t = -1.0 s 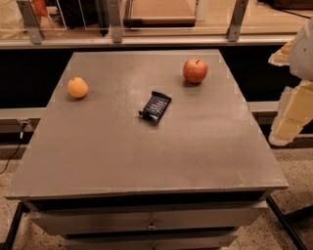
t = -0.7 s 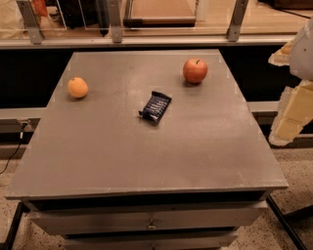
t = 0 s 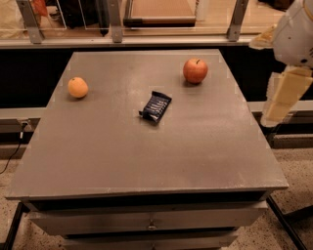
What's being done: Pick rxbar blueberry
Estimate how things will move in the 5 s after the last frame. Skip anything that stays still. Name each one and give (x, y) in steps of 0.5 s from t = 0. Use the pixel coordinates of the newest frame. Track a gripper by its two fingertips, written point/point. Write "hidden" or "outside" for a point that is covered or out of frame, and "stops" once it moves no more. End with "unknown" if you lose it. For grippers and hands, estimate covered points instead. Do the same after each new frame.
robot gripper: (250, 45)/(266, 125) (233, 39)/(262, 116) (227, 38)/(259, 113) (201, 44)/(249, 107) (169, 53)/(228, 98) (150, 64)/(212, 96) (136, 76)/(201, 103) (132, 83)/(194, 109) (128, 90)/(187, 116) (132, 98)/(175, 120) (141, 110)/(165, 123)

